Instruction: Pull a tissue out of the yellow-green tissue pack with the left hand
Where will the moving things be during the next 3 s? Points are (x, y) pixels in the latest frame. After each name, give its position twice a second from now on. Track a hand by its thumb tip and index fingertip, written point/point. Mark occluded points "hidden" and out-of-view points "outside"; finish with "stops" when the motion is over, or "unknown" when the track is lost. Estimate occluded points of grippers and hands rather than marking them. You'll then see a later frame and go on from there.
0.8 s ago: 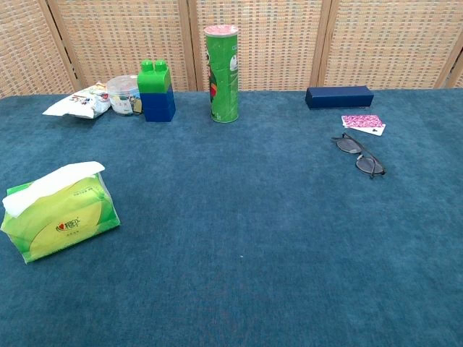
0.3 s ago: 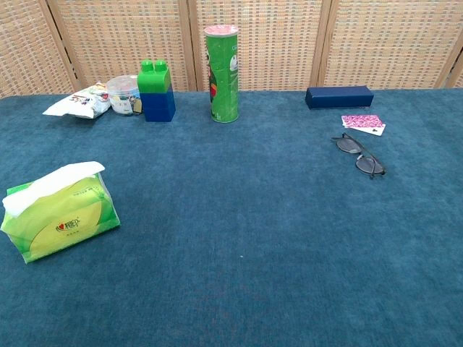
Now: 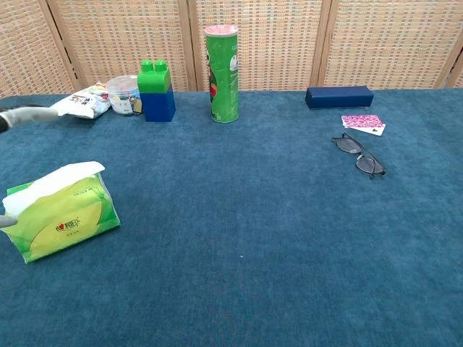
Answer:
white tissue: (54, 187) (54, 187) (48, 183) (37, 168) (19, 78) (11, 79) (46, 116)
left hand: (16, 221)/(58, 114) (59, 212)/(90, 120) (44, 189)/(70, 168) (38, 160)/(53, 159) outside outside (41, 104)/(51, 103)

